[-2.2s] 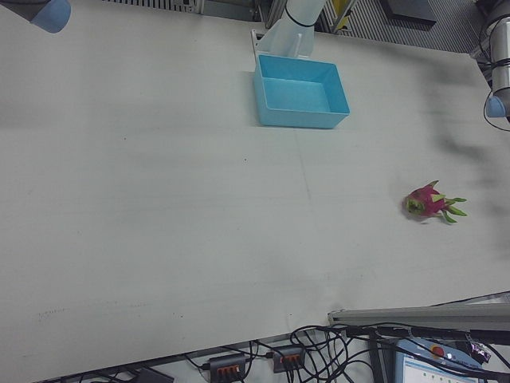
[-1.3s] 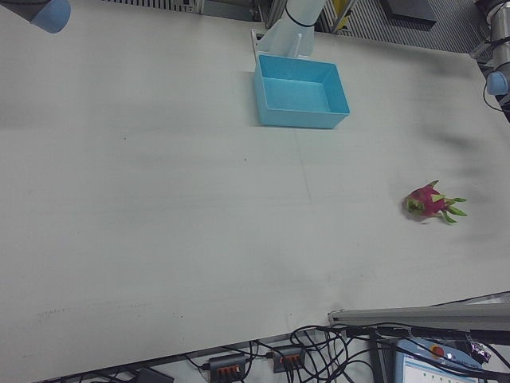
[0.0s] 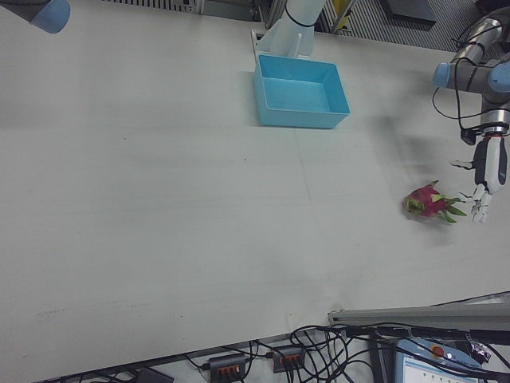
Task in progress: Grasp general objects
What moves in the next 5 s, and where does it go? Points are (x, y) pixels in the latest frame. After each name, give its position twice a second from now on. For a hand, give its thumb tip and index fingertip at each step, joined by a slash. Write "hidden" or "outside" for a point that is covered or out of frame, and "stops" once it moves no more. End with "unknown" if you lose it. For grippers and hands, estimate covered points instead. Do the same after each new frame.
white five-fingered robot hand: (451, 164)/(460, 193) (434, 165)/(438, 209) (422, 162)/(429, 203) (416, 160)/(424, 199) (413, 159)/(422, 197) (414, 167)/(423, 207) (414, 176)/(424, 217) (415, 177)/(423, 220) (416, 178)/(422, 219) (418, 179)/(421, 211) (419, 178)/(420, 206)

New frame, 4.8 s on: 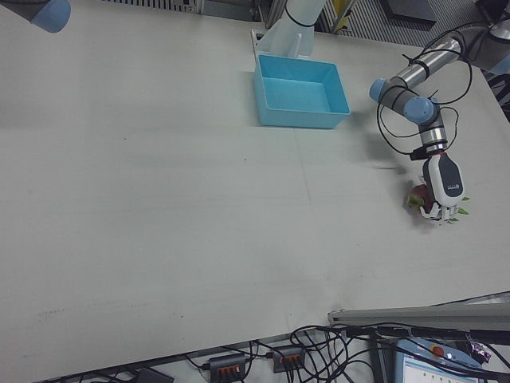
pink dragon fruit: (433, 200) (433, 199) (437, 202) (444, 207) (443, 190) (416, 127) (374, 84) (333, 42) (332, 51) (331, 60) (322, 71)
white five-fingered robot hand: (419, 179)/(421, 207) (419, 178)/(420, 204) (425, 180)/(425, 204) (435, 182)/(435, 205) (441, 165)/(440, 181) (426, 103)/(420, 106) (387, 59)/(375, 61) (348, 16)/(330, 16) (354, 13)/(327, 17) (360, 9)/(324, 17) (402, 66)/(383, 81)

